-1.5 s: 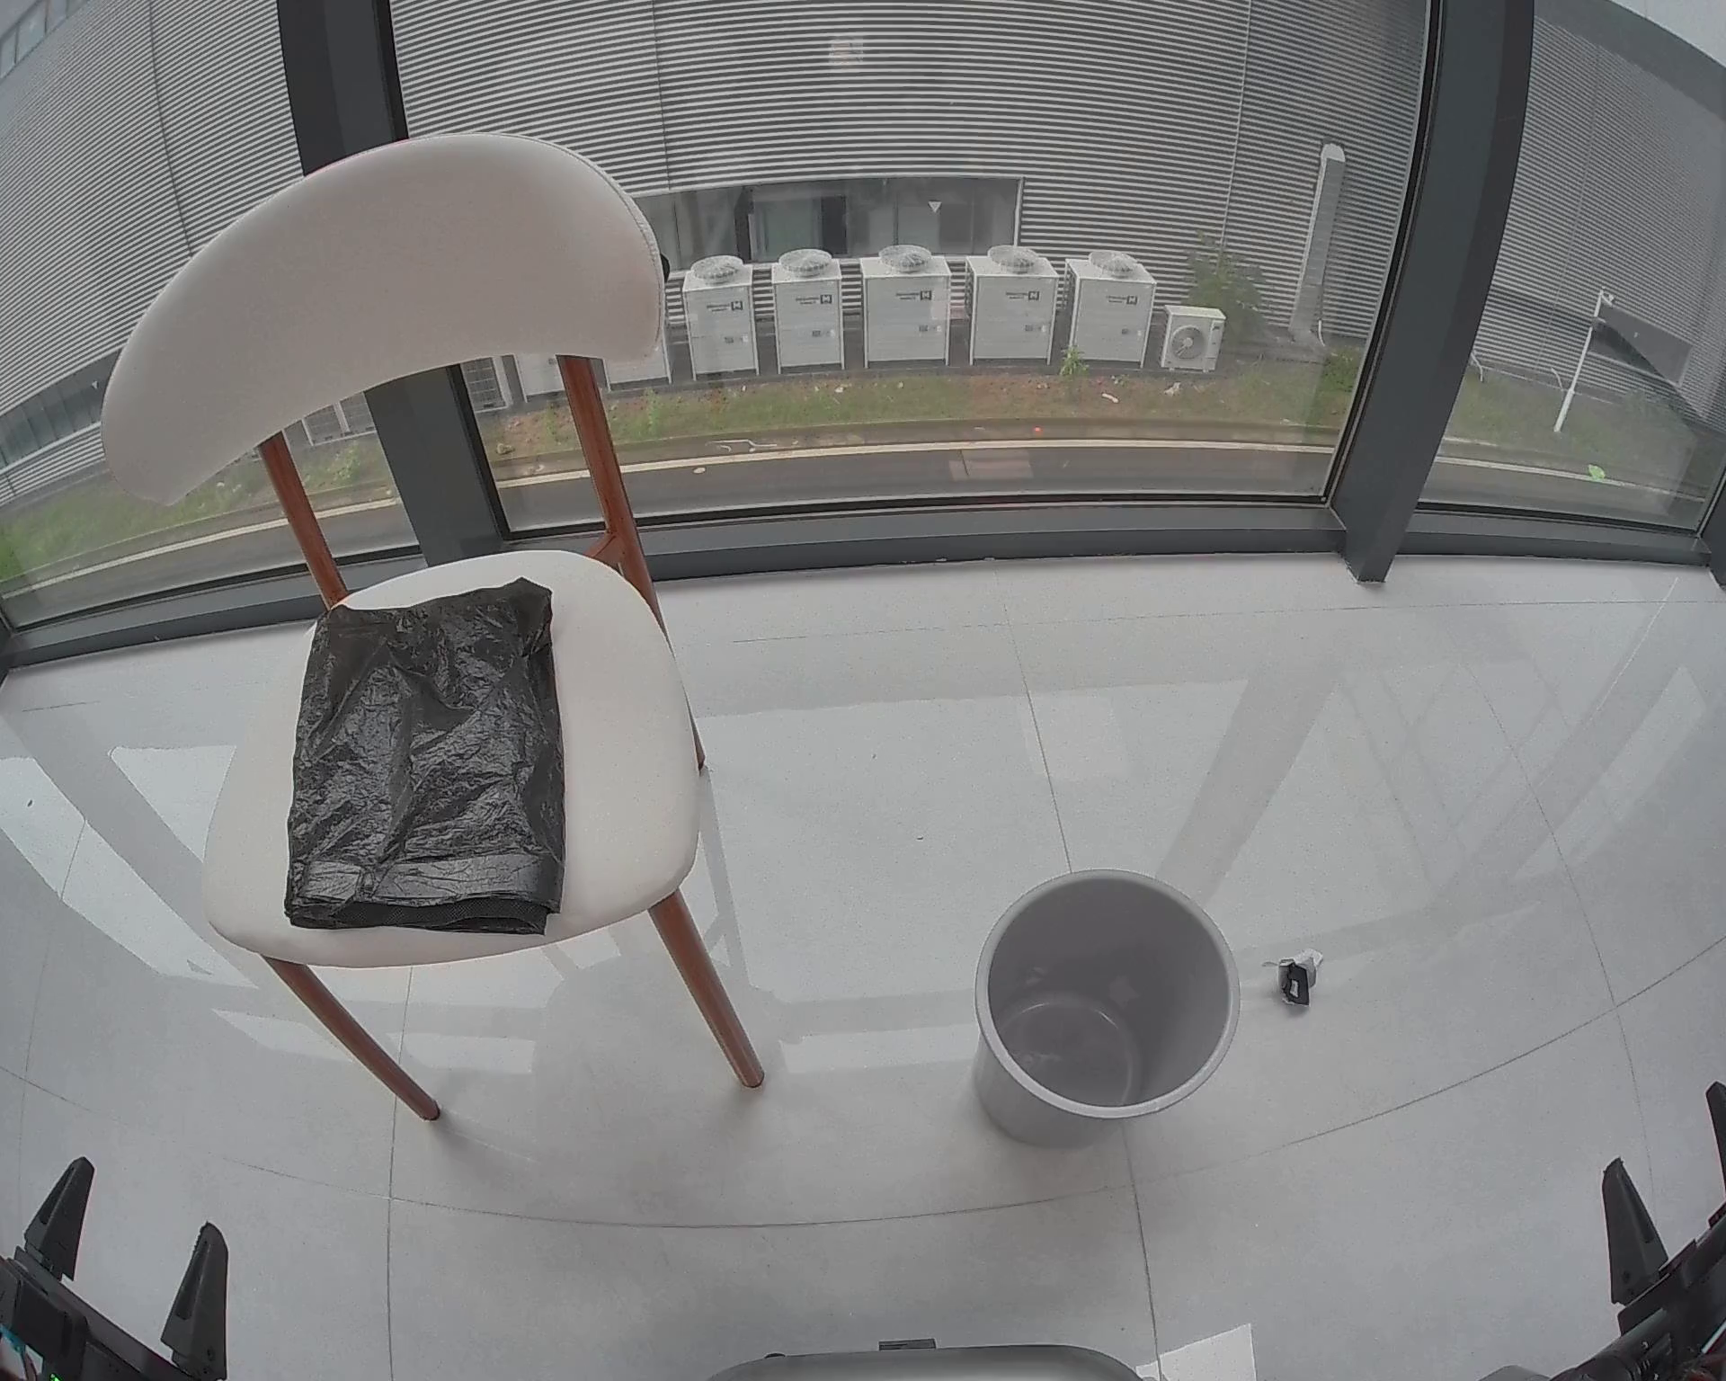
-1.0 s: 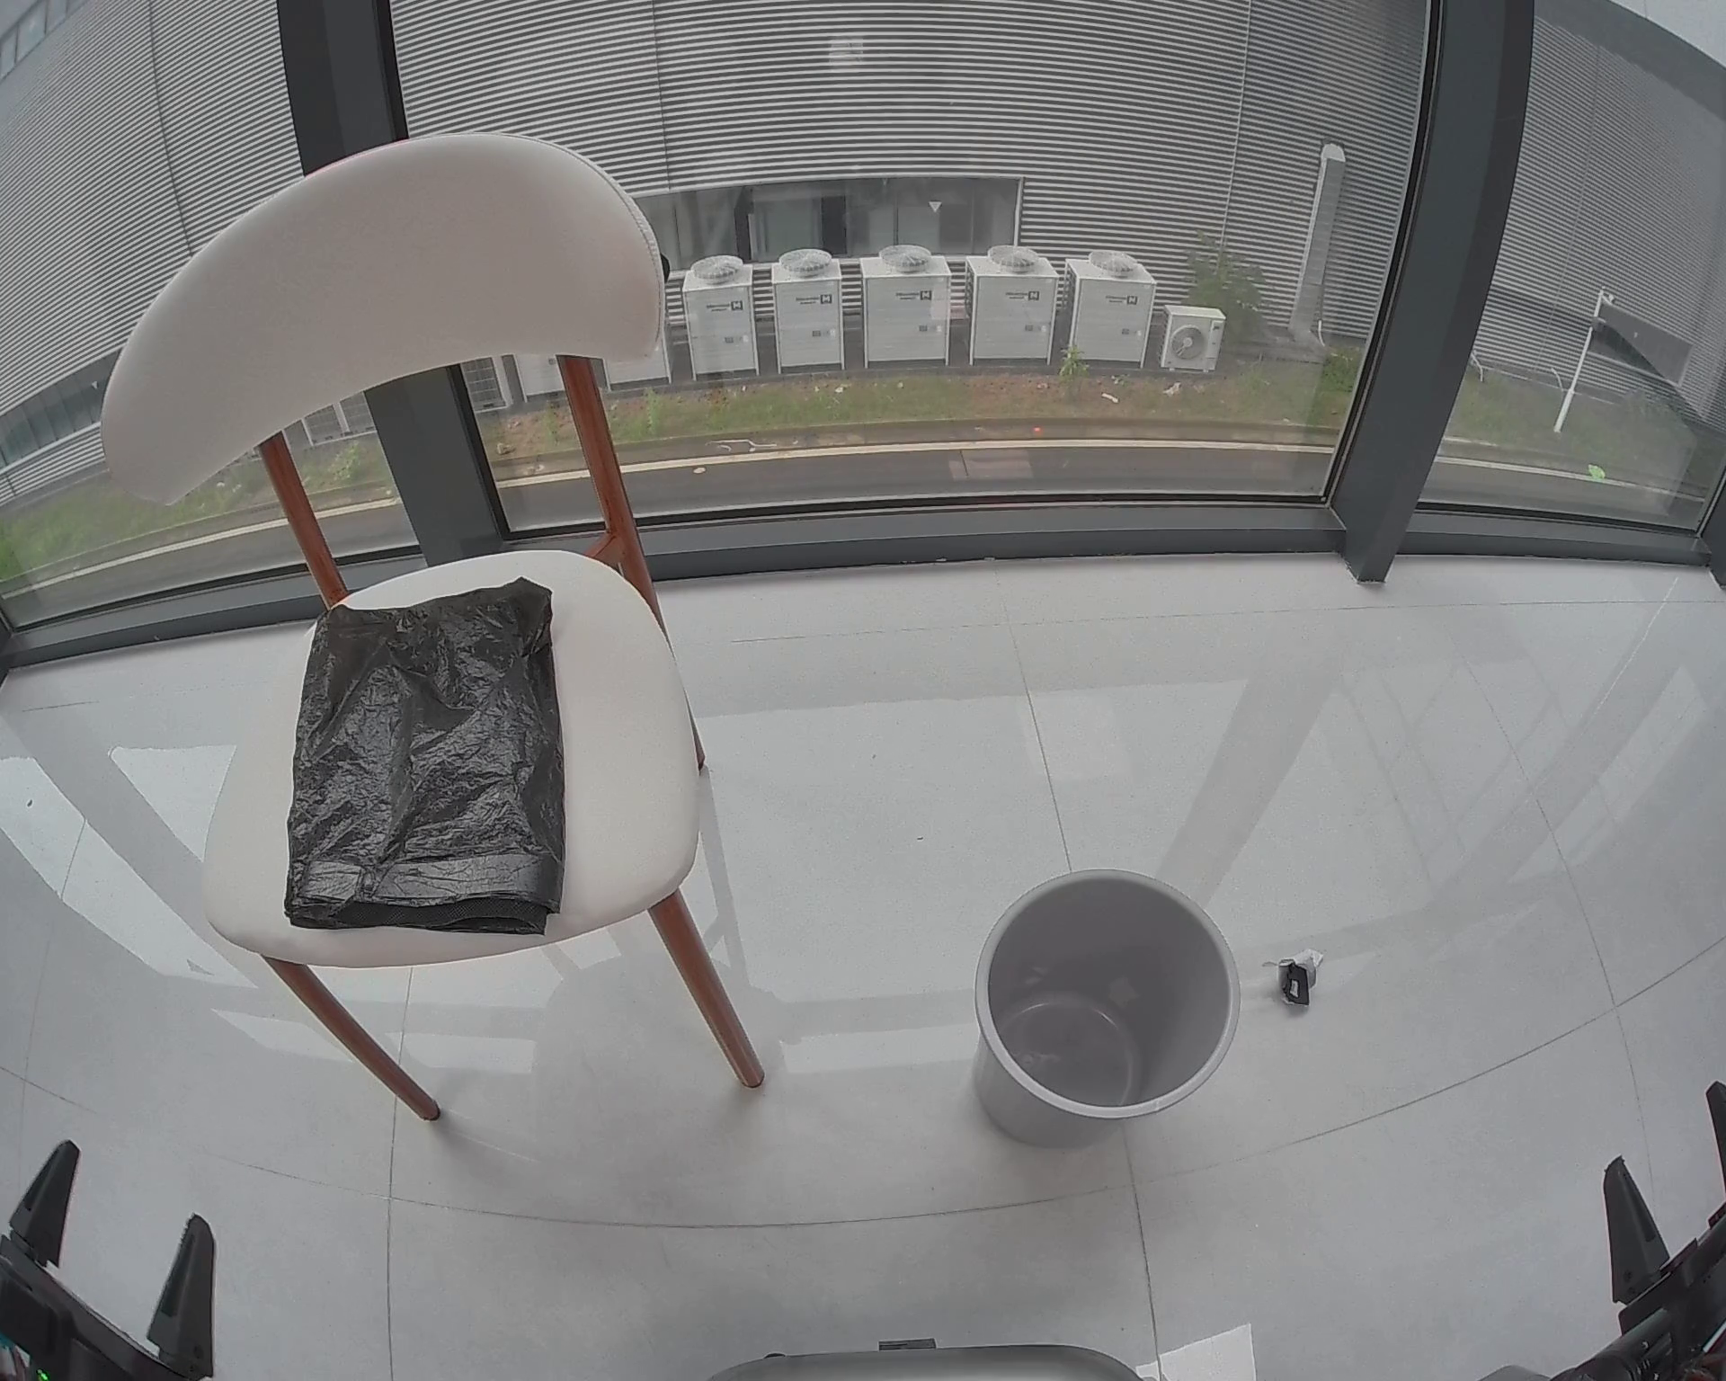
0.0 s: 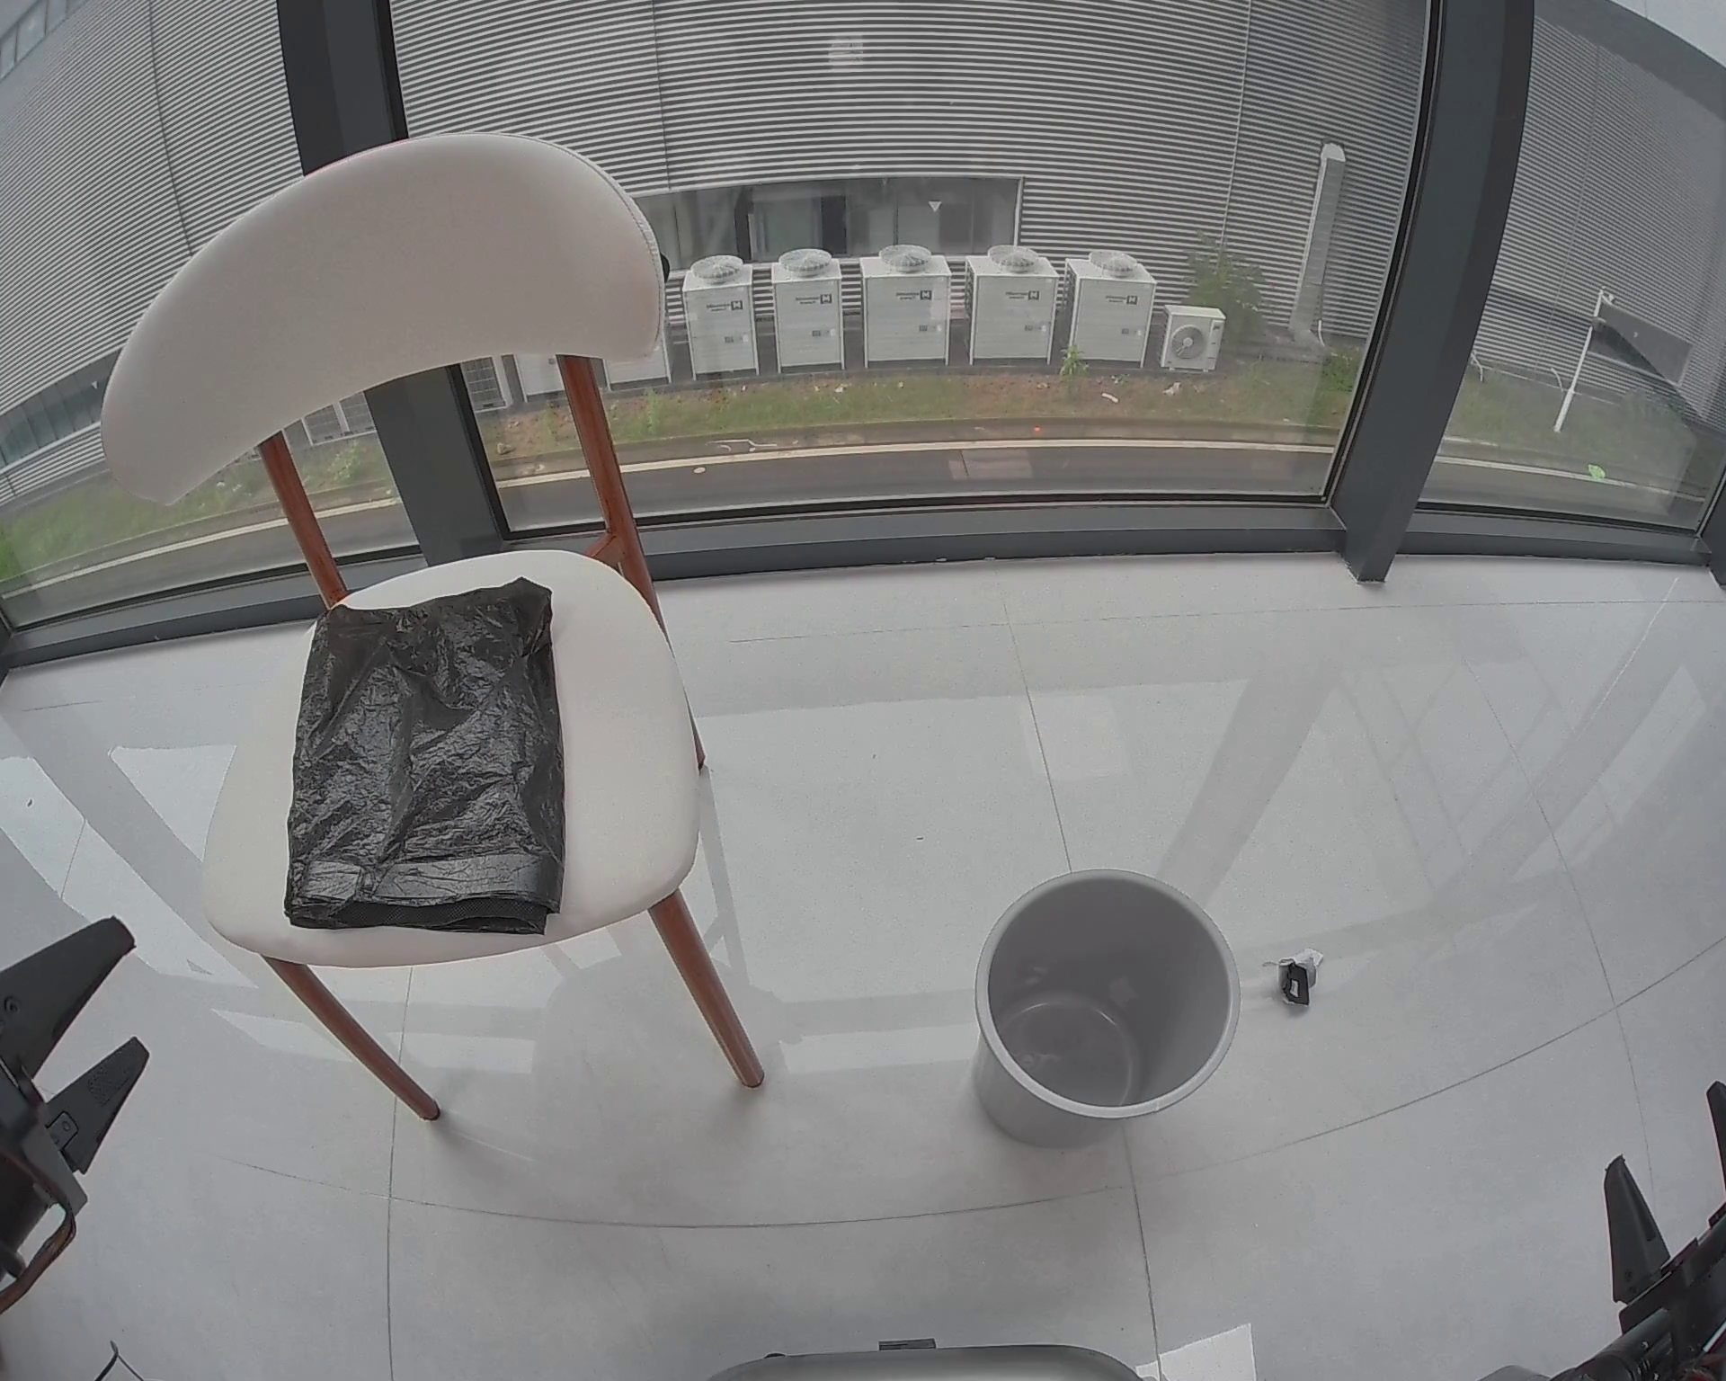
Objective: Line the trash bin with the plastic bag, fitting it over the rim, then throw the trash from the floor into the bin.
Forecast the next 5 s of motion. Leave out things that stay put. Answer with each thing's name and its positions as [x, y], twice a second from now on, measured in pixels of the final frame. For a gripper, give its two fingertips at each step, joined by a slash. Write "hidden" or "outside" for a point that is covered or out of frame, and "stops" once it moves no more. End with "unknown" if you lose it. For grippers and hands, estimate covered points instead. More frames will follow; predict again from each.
robot's left gripper: [137, 1043]/[126, 930] [204, 962]/[204, 810] [264, 964]/[248, 801] [270, 975]/[260, 836] [303, 952]/[299, 826] [393, 955]/[391, 827] [459, 929]/[454, 801] [480, 901]/[469, 772] [481, 912]/[472, 787] [479, 944]/[470, 818] [505, 959]/[500, 834]

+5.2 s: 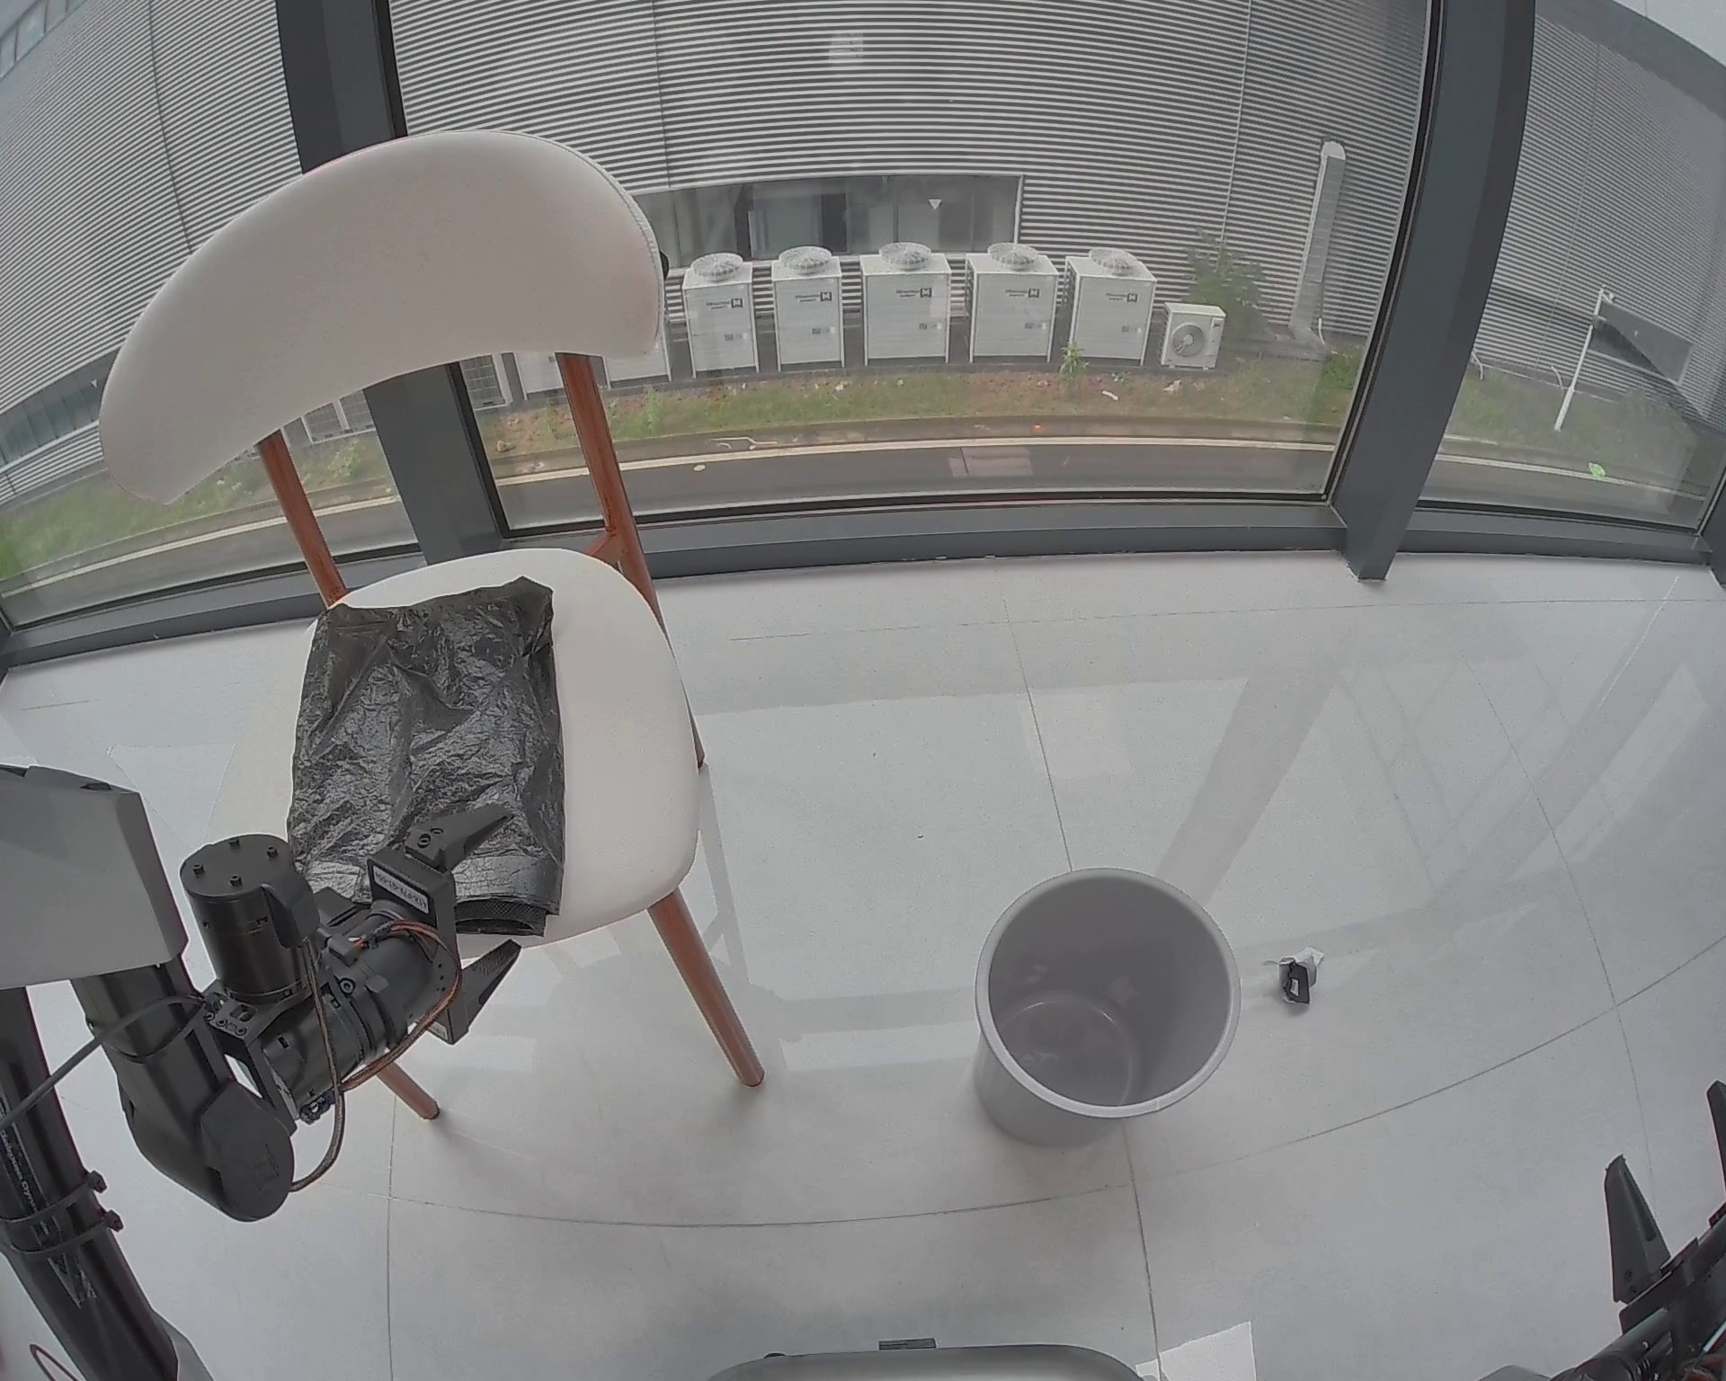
black plastic bag: [429, 761] [429, 759] [429, 758] [425, 758] [416, 753] [404, 744] [413, 720] [420, 693] [443, 686] [552, 688] [709, 688]
robot's left gripper: [506, 939]/[499, 813] [509, 920]/[498, 794] [504, 928]/[495, 804] [483, 922]/[472, 798] [424, 898]/[406, 774] [366, 888]/[343, 766] [338, 838]/[313, 719] [333, 781]/[323, 735] [338, 752]/[337, 746] [389, 707]/[387, 701] [517, 721]/[516, 714]

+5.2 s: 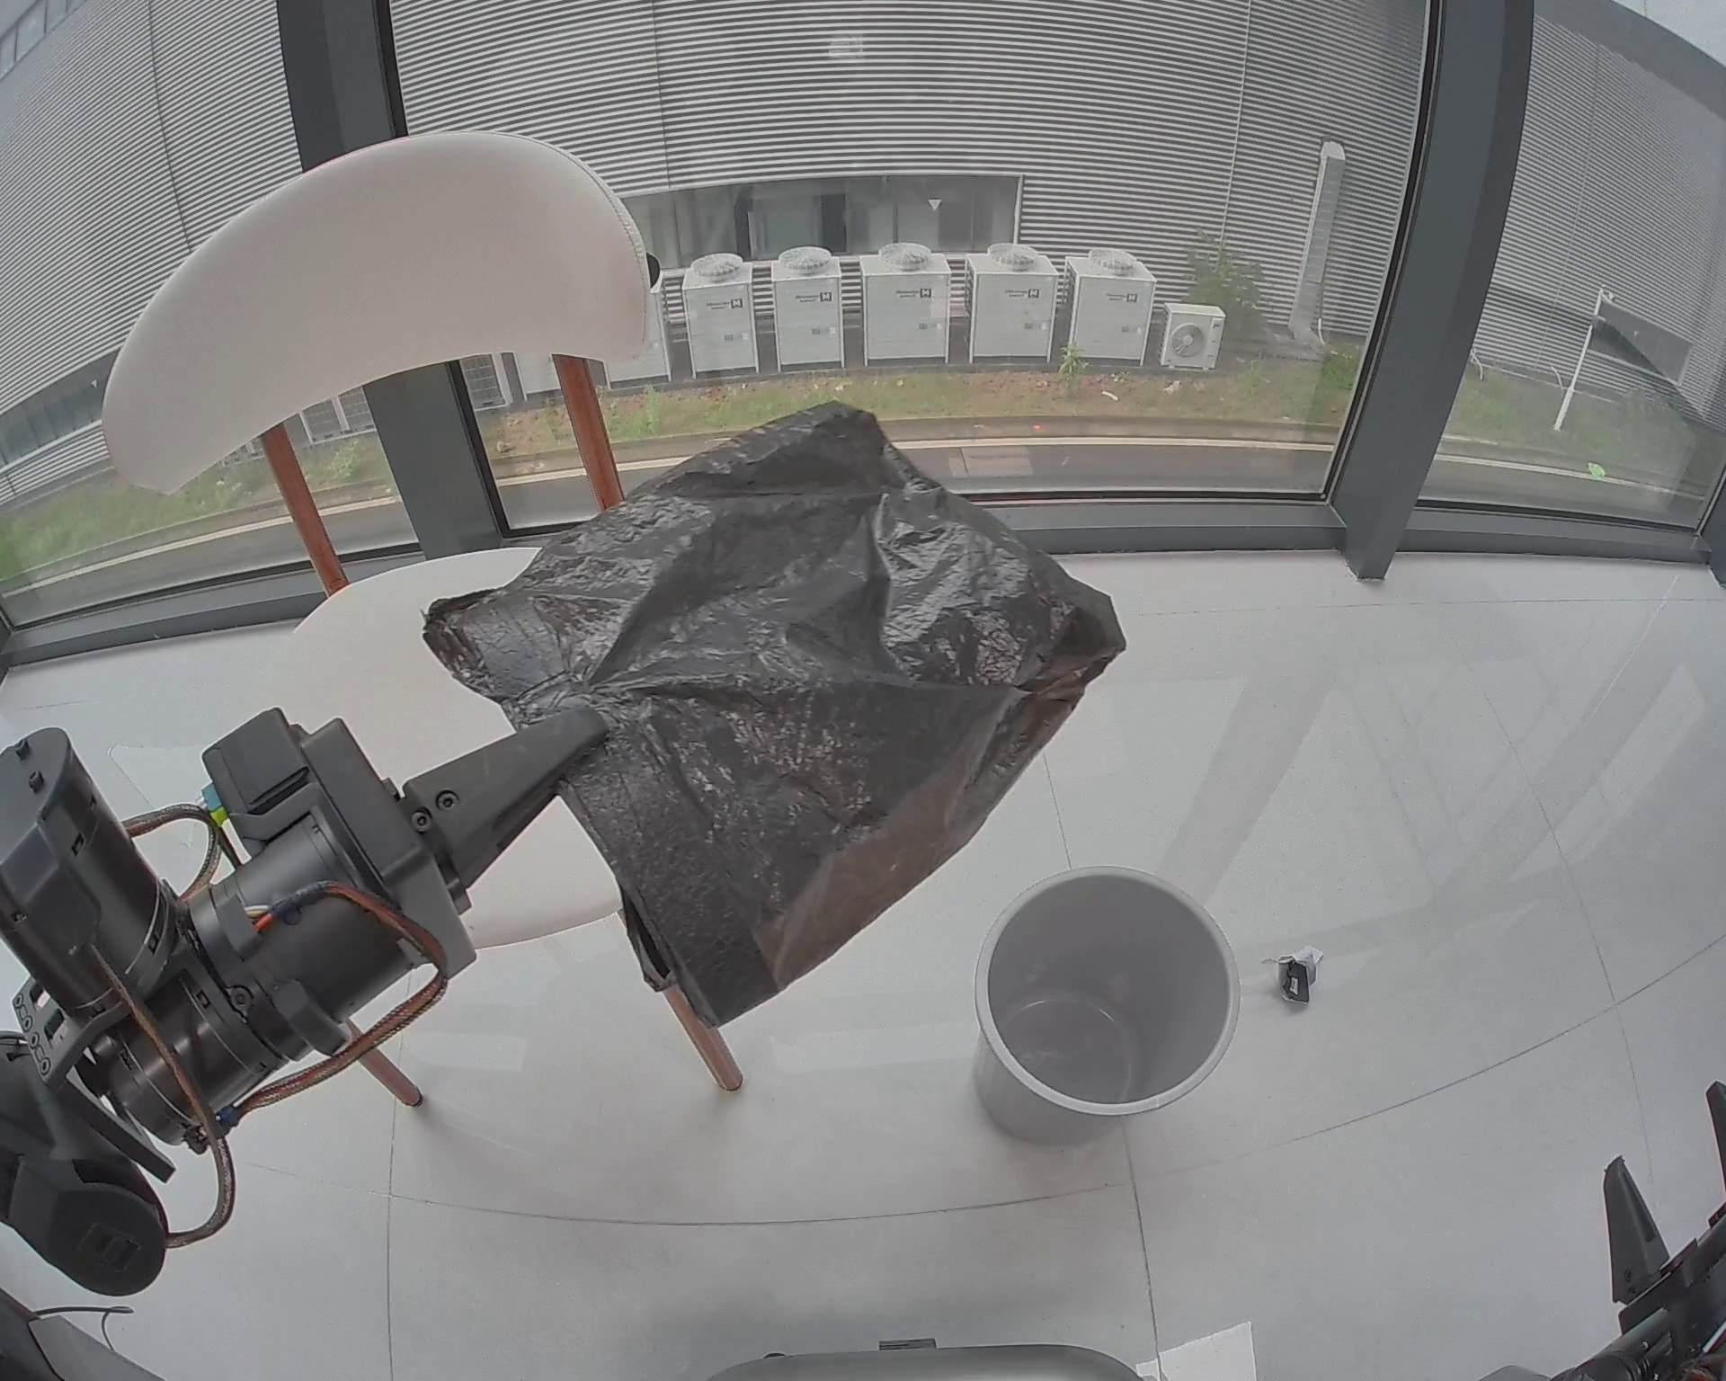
black plastic bag: [790, 688] [856, 691] [885, 682] [893, 699] [890, 707] [889, 708] [887, 709] [894, 699] [926, 800] [962, 817] [998, 807]
white chair with wooden legs: [421, 580] [419, 580] [402, 583] [334, 593] [289, 604] [291, 603] [294, 601] [351, 572] stops
robot's left gripper: [584, 722]/[584, 715] [722, 757]/[725, 751] [708, 715]/[709, 709] [709, 717]/[710, 711] [718, 737]/[721, 733] [720, 740]/[722, 735] [718, 739]/[721, 734] [734, 723]/[738, 720] [820, 797]/[826, 795] [892, 737]/[899, 733] [933, 725]/[941, 720]
robot's right gripper: [1619, 1163]/[1712, 1095] [1619, 1164]/[1711, 1096] [1619, 1164]/[1711, 1095] [1619, 1164]/[1711, 1095] [1619, 1163]/[1711, 1096] [1620, 1163]/[1711, 1096] [1620, 1163]/[1711, 1096] [1619, 1164]/[1711, 1095] [1634, 1154]/[1724, 1081] [1677, 1076]/[1714, 998] [1489, 1167]/[1525, 1060]

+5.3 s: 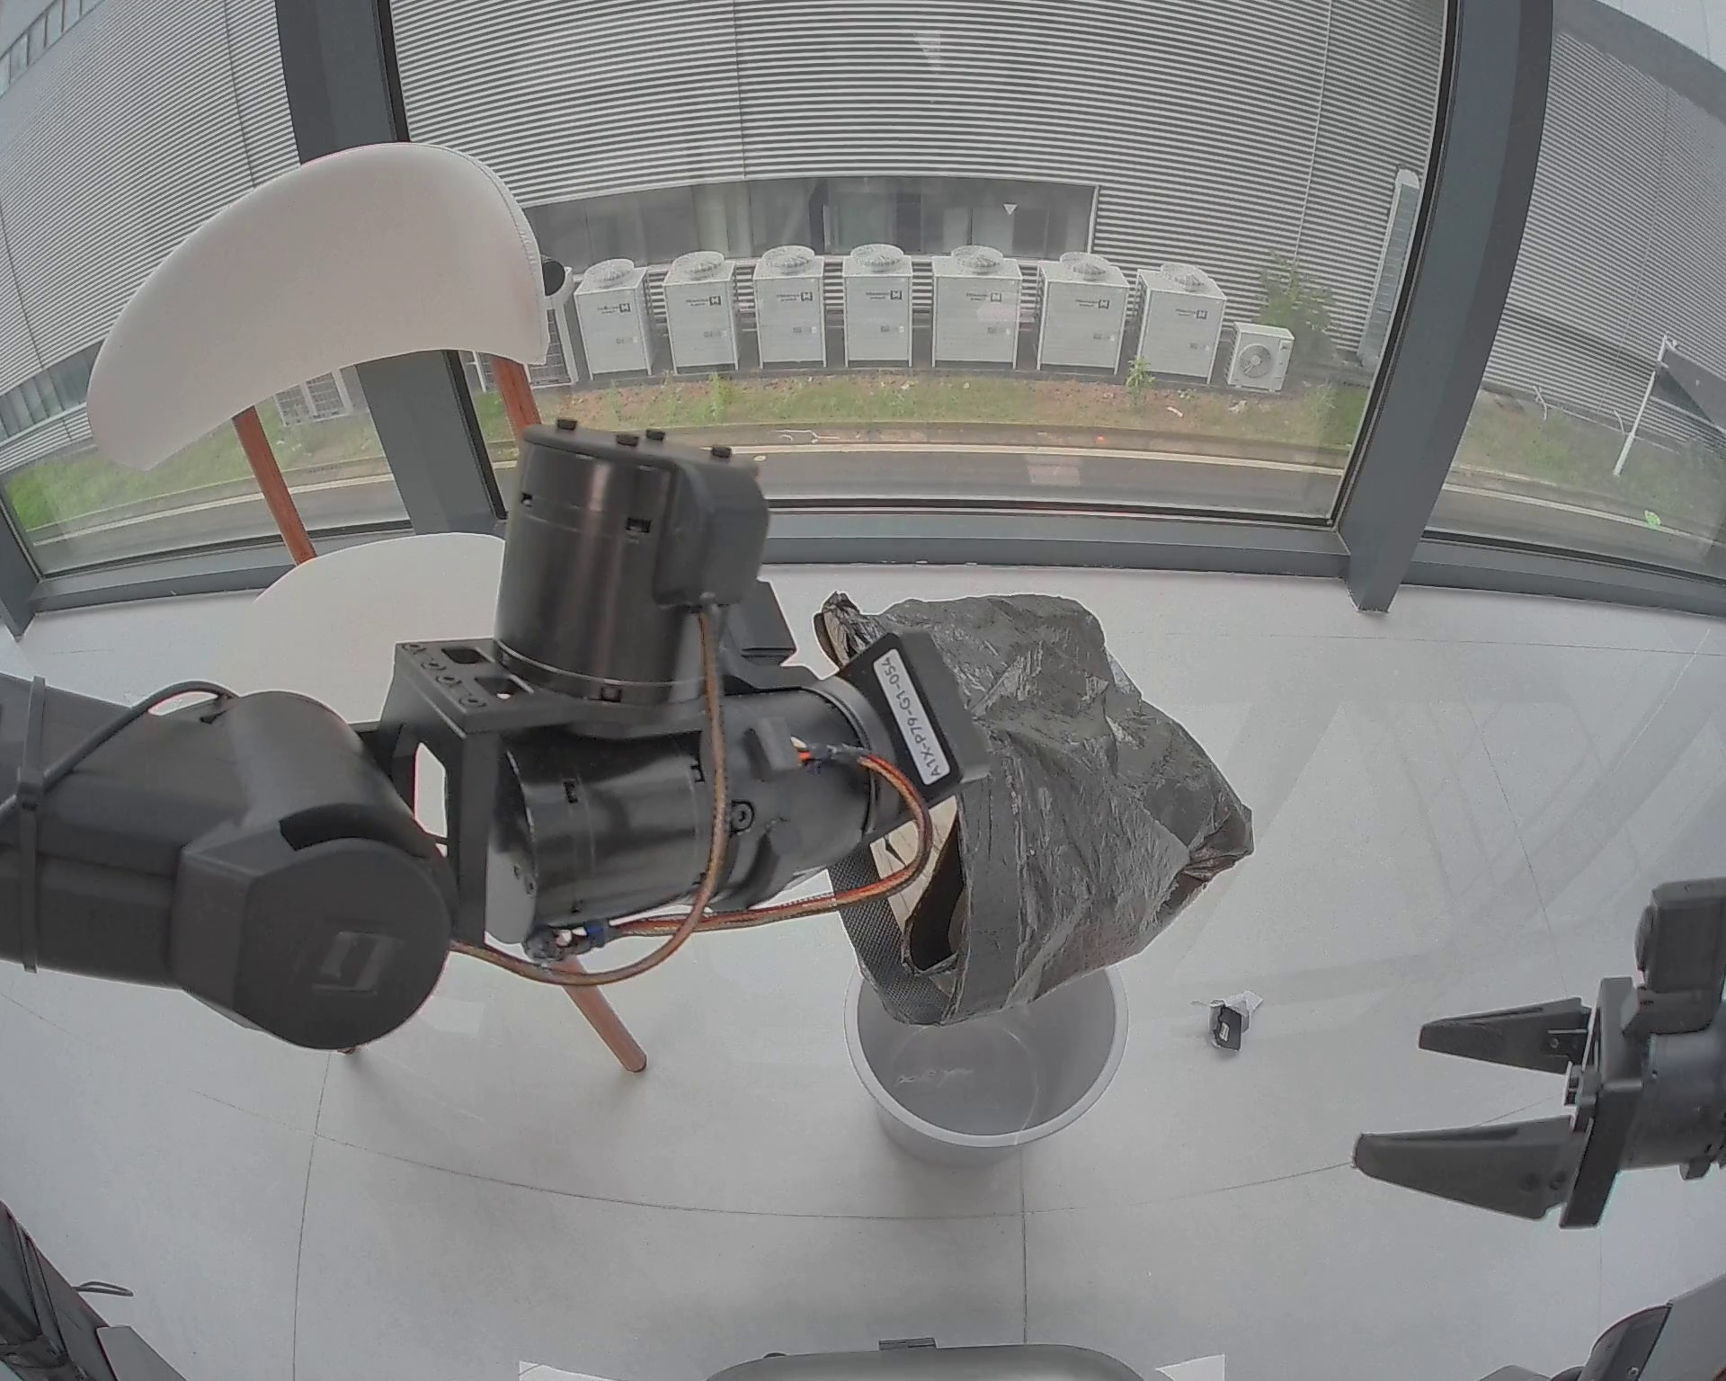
black plastic bag: [1019, 801] [1035, 814] [1041, 817] [1042, 817] [1044, 816] [1046, 815] [1042, 804] [1040, 809] [1048, 804] [1099, 740] [1114, 699]
robot's left gripper: [964, 742]/[972, 737] [1003, 757]/[1011, 752] [1013, 757]/[1020, 752] [1018, 755]/[1026, 750] [1022, 747]/[1030, 743] [1024, 744]/[1031, 739] [1023, 745]/[1030, 740] [1025, 741]/[1032, 736] [963, 729]/[1117, 608] [829, 756]/[974, 616] [793, 836]/[926, 687]
robot's right gripper: [1378, 1146]/[1435, 1041] [1178, 1006]/[1307, 928] [1025, 936]/[1201, 869] [959, 856]/[1148, 808] [996, 829]/[1180, 791] [1028, 823]/[1206, 788] [1088, 818]/[1138, 808] [1099, 815]/[1109, 813] [1110, 801]/[1119, 800] [1170, 749]/[1178, 749] [1168, 702]/[1176, 703]

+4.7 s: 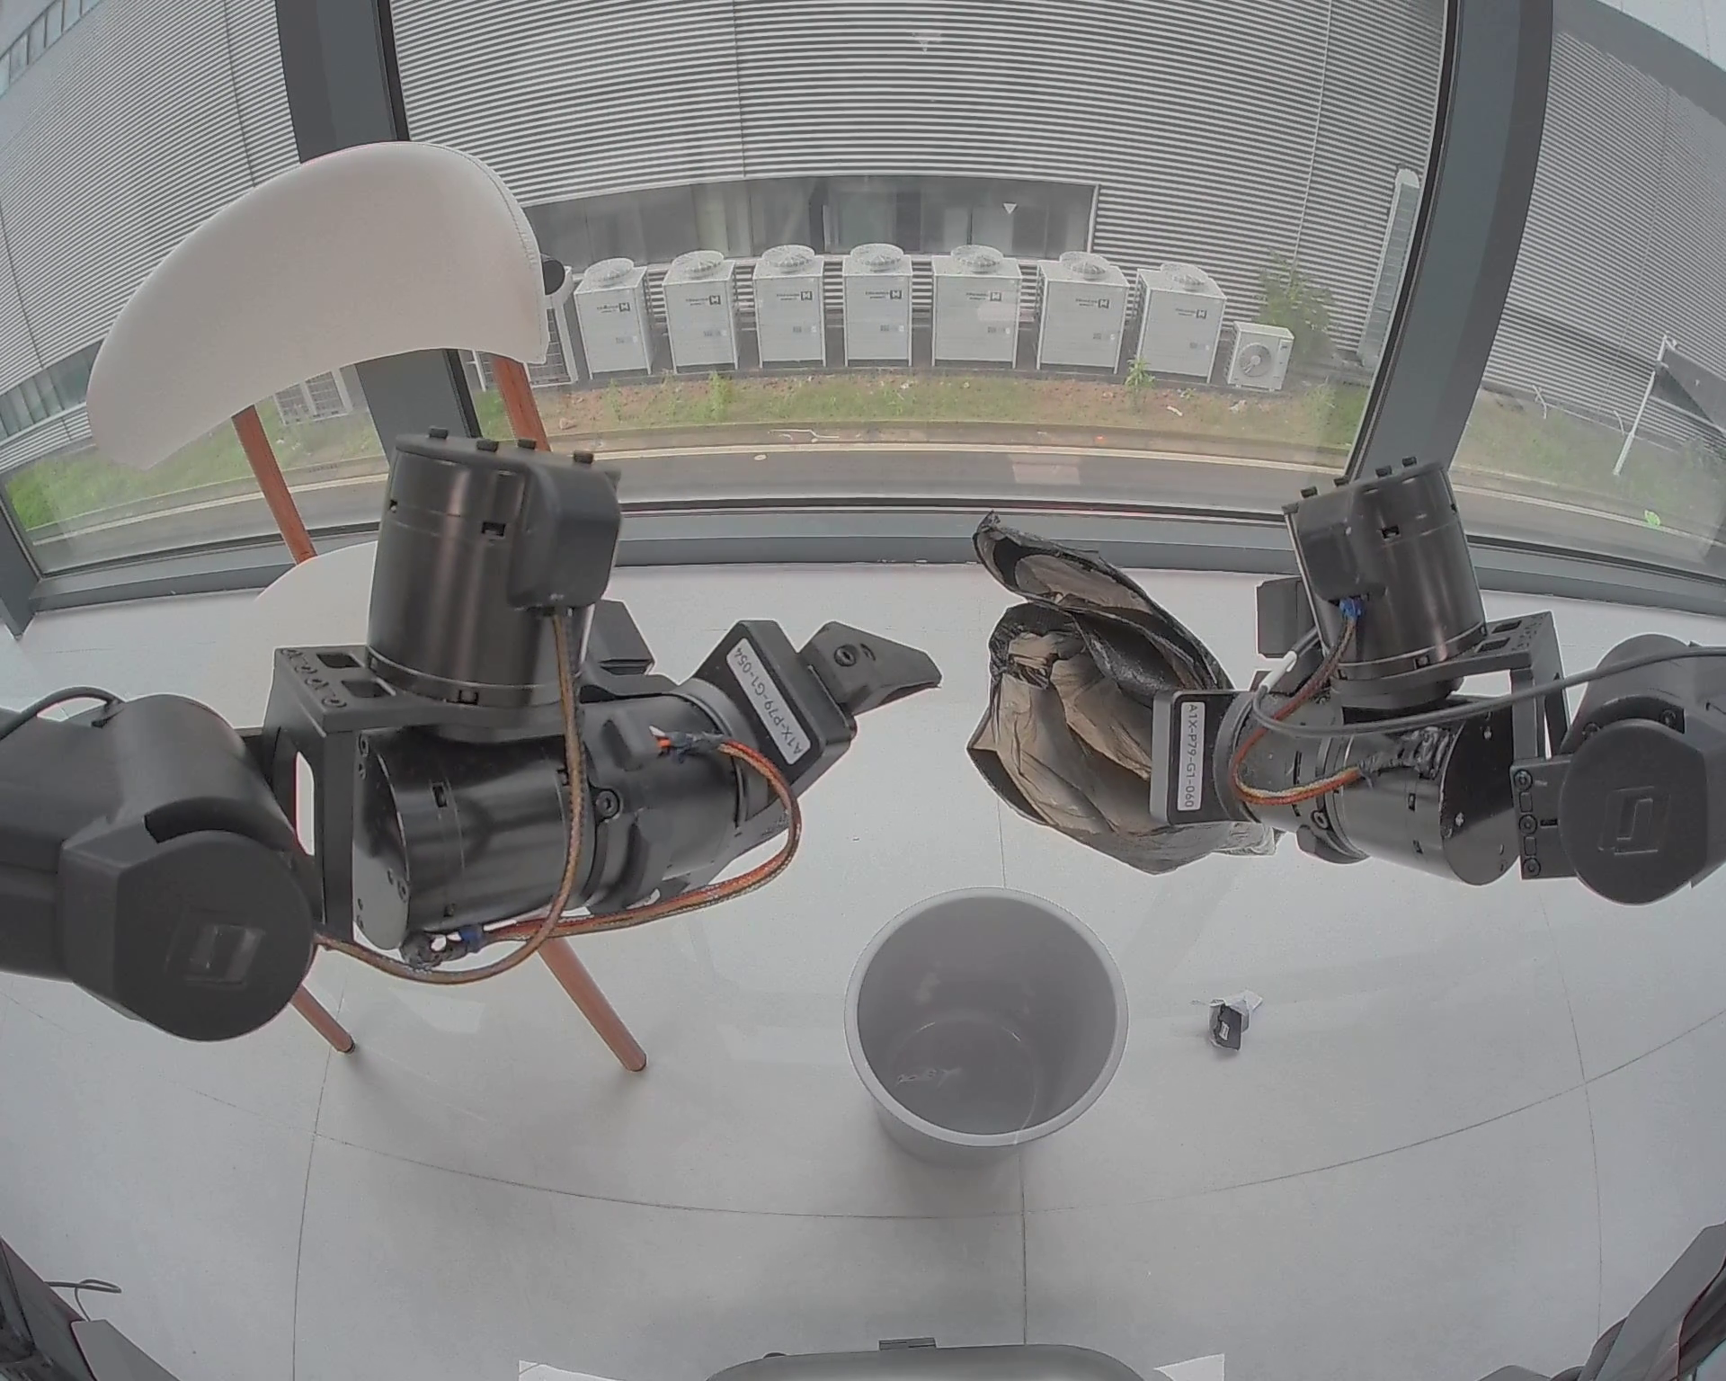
black plastic bag: [1119, 715] [1110, 688] [1093, 691] [1064, 734] [1034, 797] [1006, 863] [988, 894] [966, 903] [964, 885] [969, 899] [976, 902]
robot's left gripper: [776, 808]/[917, 670] [835, 868]/[963, 713] [963, 872]/[1072, 703] [948, 923]/[1049, 768] [889, 987]/[993, 844] [861, 961]/[958, 816] [866, 973]/[963, 834] [828, 977]/[921, 842] [817, 962]/[905, 827] [836, 972]/[925, 846] [860, 968]/[950, 850]
robot's right gripper: [1176, 726]/[1184, 726] [1161, 701]/[1169, 702] [1145, 711]/[1153, 712] [1100, 761]/[1108, 761] [1057, 821]/[1065, 822] [1029, 872]/[1037, 873] [1002, 901]/[1009, 902] [968, 902]/[975, 903] [961, 890]/[968, 892] [979, 899]/[985, 900] [987, 911]/[993, 913]

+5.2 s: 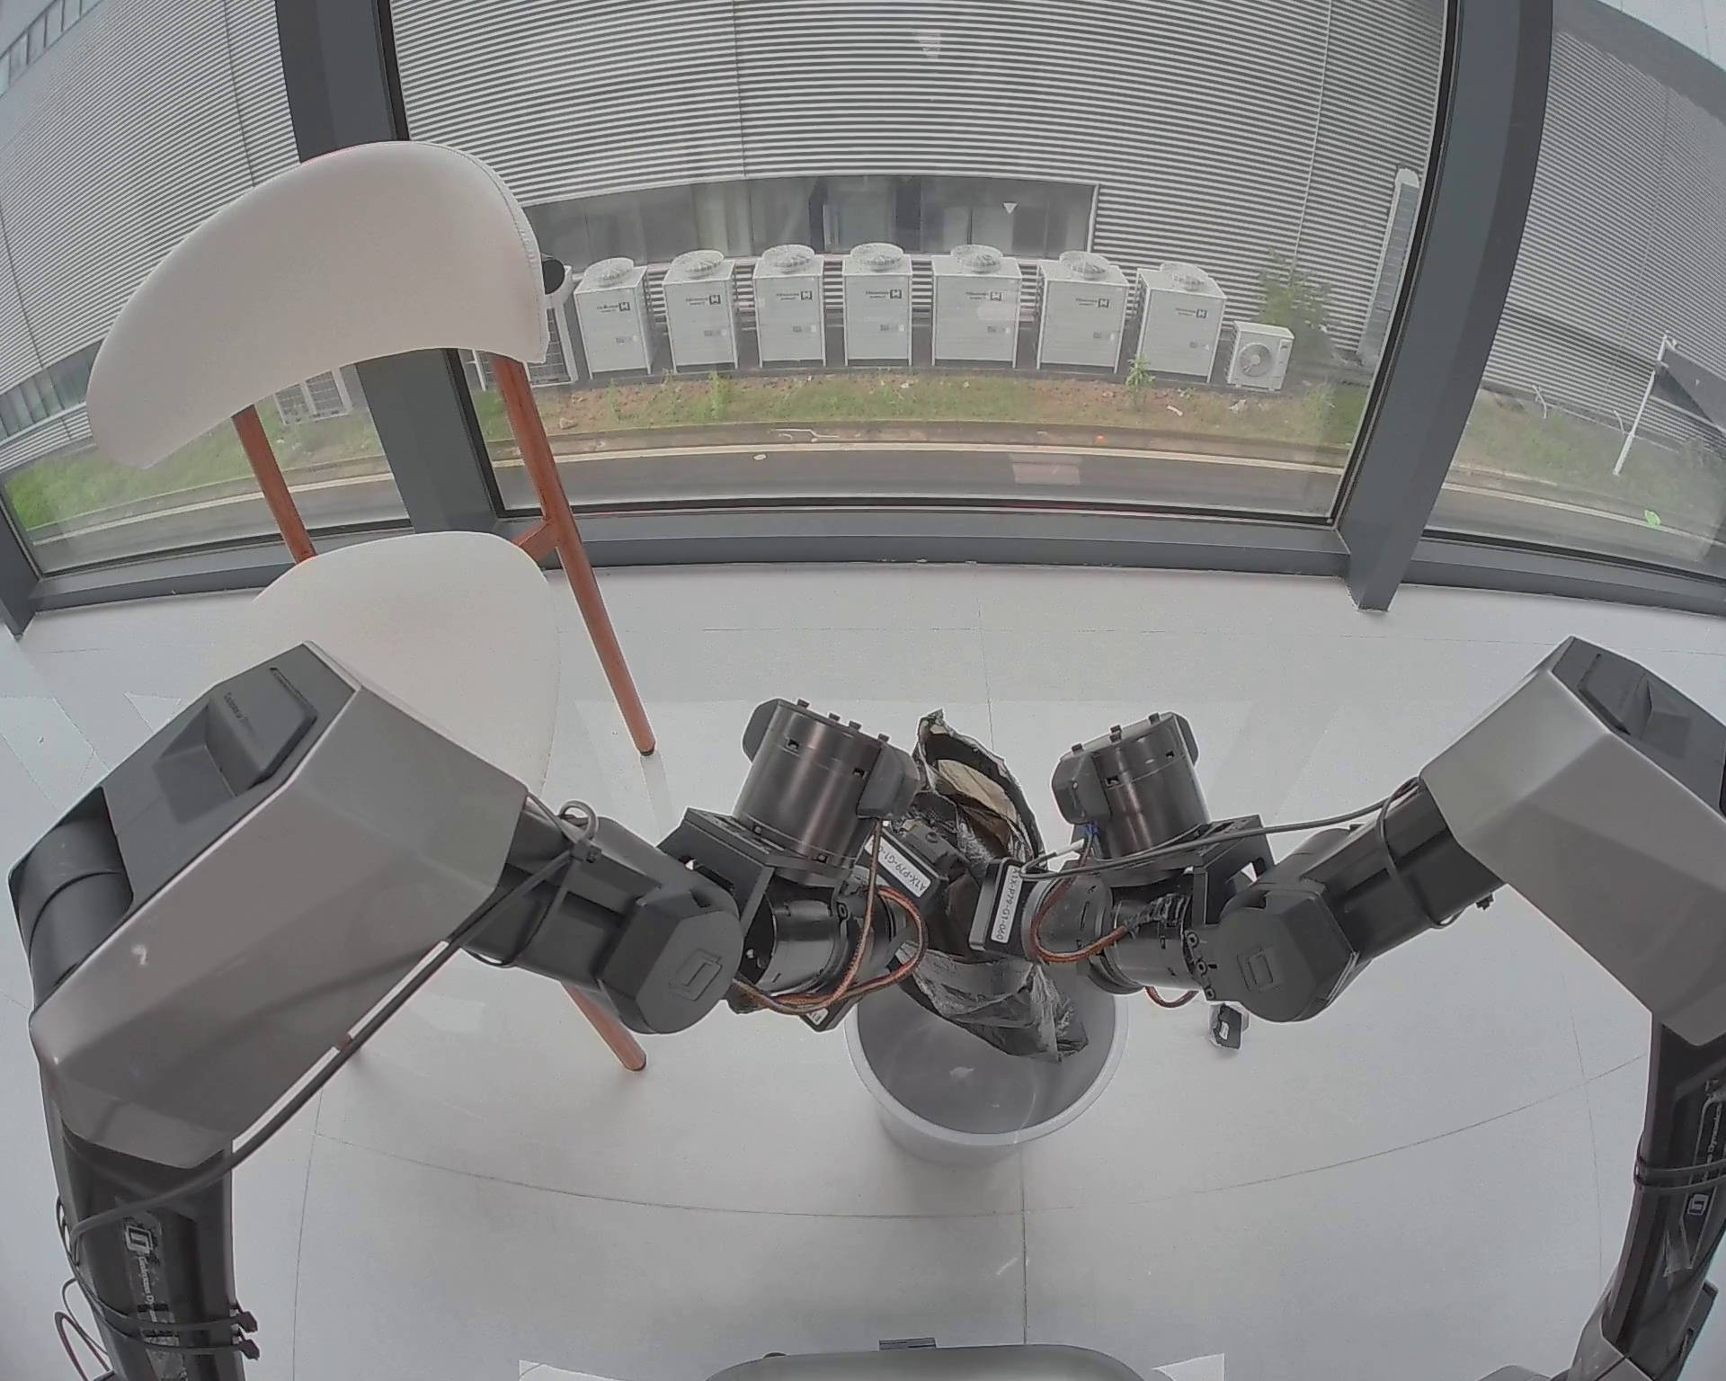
black plastic bag: [979, 904] [986, 911] [1003, 920] [990, 962] [978, 1006] [968, 1014] [958, 1014] [947, 1018] [933, 1026] [926, 1016] [919, 1001]
robot's left gripper: [860, 978]/[950, 862] [870, 1003]/[957, 897] [920, 977]/[925, 972] [919, 979]/[923, 975] [941, 992]/[945, 987] [985, 941]/[991, 938] [944, 966]/[950, 964] [827, 1045]/[833, 1045] [799, 1062]/[805, 1062] [816, 1004]/[822, 1002] [820, 971]/[825, 968]
robot's right gripper: [986, 911]/[992, 912] [987, 919]/[993, 921] [1012, 925]/[1017, 927] [982, 906]/[1071, 933] [1068, 942]/[1191, 965] [1180, 913]/[1294, 932] [1194, 906]/[1307, 926] [1148, 864]/[1265, 878] [1029, 948]/[1146, 966] [930, 938]/[1047, 993] [893, 990]/[1014, 1036]

